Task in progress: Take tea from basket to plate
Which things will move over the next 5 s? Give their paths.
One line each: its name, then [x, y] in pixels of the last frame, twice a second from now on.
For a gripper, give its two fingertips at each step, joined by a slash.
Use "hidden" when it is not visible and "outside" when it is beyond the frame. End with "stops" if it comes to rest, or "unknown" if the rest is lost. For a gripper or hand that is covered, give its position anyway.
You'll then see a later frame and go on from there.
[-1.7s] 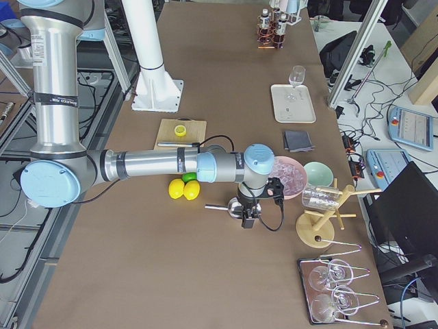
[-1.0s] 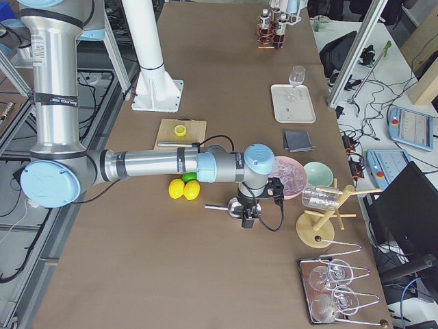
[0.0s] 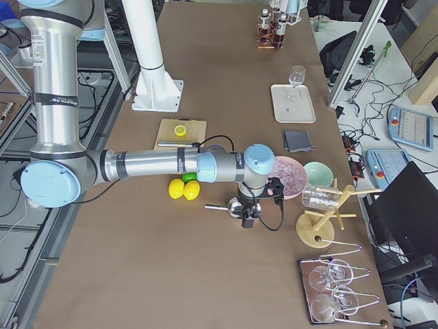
copper wire basket: [271, 29] [271, 29] [271, 29] [271, 29] [271, 29] [271, 29] [271, 29] [270, 28] [269, 26] [268, 25] [261, 38]
tea bottle: [280, 32] [280, 32] [280, 32] [280, 32] [280, 32] [280, 32] [280, 32] [279, 30] [279, 28] [277, 28] [271, 42]
tea bottle: [264, 27] [264, 27] [264, 27] [264, 27] [264, 27] [264, 27] [264, 27] [263, 25] [262, 22] [261, 22] [255, 35]
tea bottle: [274, 22] [274, 22] [274, 22] [274, 22] [274, 22] [274, 22] [274, 22] [274, 20] [274, 18] [273, 17] [268, 29]

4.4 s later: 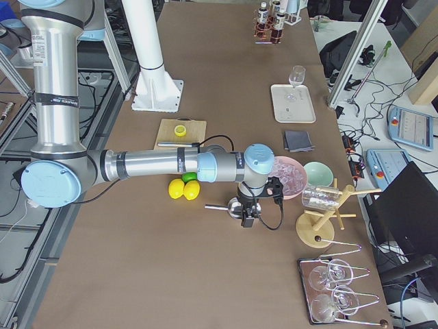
copper wire basket: [268, 24] [262, 37] [256, 50] [247, 61] [234, 71] [222, 80] [224, 83] stops
tea bottle: [278, 27] [272, 40] [266, 54] [258, 66] [245, 77] [233, 88] [234, 89] stops
tea bottle: [261, 21] [256, 33] [250, 46] [241, 58] [229, 67] [216, 77] hidden hidden hidden hidden hidden
tea bottle: [274, 16] [268, 28] [263, 39] [255, 51] [244, 61] [233, 71] hidden hidden hidden hidden hidden
robot's left gripper: outside outside [266, 12]/[262, 12] [256, 30]/[252, 30] [242, 43]/[238, 43] [234, 48]/[229, 48] [234, 50]/[229, 50] stops
robot's right gripper: [241, 202]/[244, 224] [240, 202]/[243, 224] [245, 196]/[251, 217] [250, 168]/[261, 186] [246, 136]/[260, 151] [245, 113]/[260, 124] [246, 96]/[262, 106] [247, 74]/[261, 84] [241, 68]/[254, 79] [238, 67]/[250, 77] [236, 70]/[248, 80]

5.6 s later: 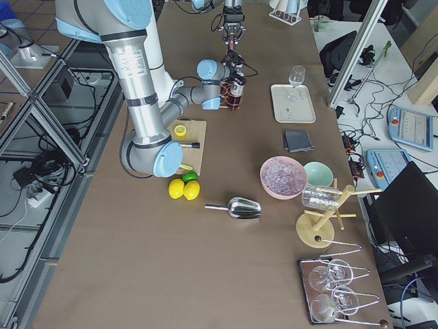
copper wire basket: [227, 85] [227, 85] [227, 85] [228, 86] [228, 86] [230, 84] [240, 73] [252, 60] [266, 46] [270, 37] [273, 28]
tea bottle: [235, 91] [238, 87] [245, 79] [256, 69] [274, 72] [295, 84] [299, 94] [299, 97] stops
tea bottle: hidden hidden hidden [220, 84] [221, 83] [223, 81] [233, 72] [246, 57] [259, 41] [264, 33] [267, 25]
tea bottle: hidden hidden hidden [237, 76] [237, 75] [238, 73] [247, 64] [260, 50] [274, 34] [277, 27] [279, 21]
robot's left gripper: [234, 51]/[230, 51] [234, 51]/[230, 51] [234, 51]/[230, 51] [234, 51]/[230, 51] [234, 50]/[230, 51] [234, 50]/[230, 50] [244, 41]/[240, 41] [258, 26]/[254, 27] [271, 10]/[267, 10] outside outside
robot's right gripper: [236, 73]/[245, 81] [240, 74]/[245, 78] [248, 61]/[252, 65] [260, 49]/[265, 53] [277, 48]/[281, 52] [302, 65]/[307, 69] [308, 77]/[313, 81] [306, 80]/[310, 84] [304, 82]/[308, 86] [300, 79]/[309, 87] [299, 70]/[310, 81]

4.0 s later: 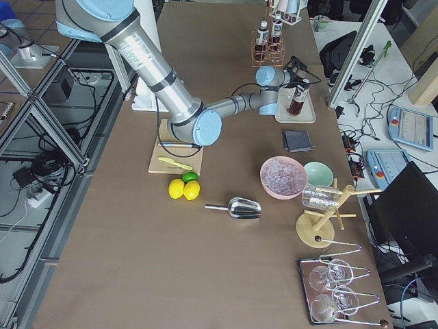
copper wire basket: [268, 45] [271, 36] [274, 27] [276, 21] [274, 25] stops
tea bottle: [261, 40] [264, 32] [267, 24] [270, 18] [269, 22] stops
tea bottle: [275, 32] [277, 26] [279, 20] [281, 16] [281, 20] stops
robot's left gripper: [272, 8]/[268, 9] outside outside outside outside stops
robot's right gripper: [304, 82]/[308, 85] [299, 78]/[309, 88] [299, 69]/[310, 79] [293, 66]/[303, 77] [284, 110]/[290, 121] [268, 157]/[275, 170] [242, 194]/[240, 216] [239, 196]/[238, 220] [238, 198]/[236, 221] [239, 202]/[239, 225] [238, 204]/[238, 227]

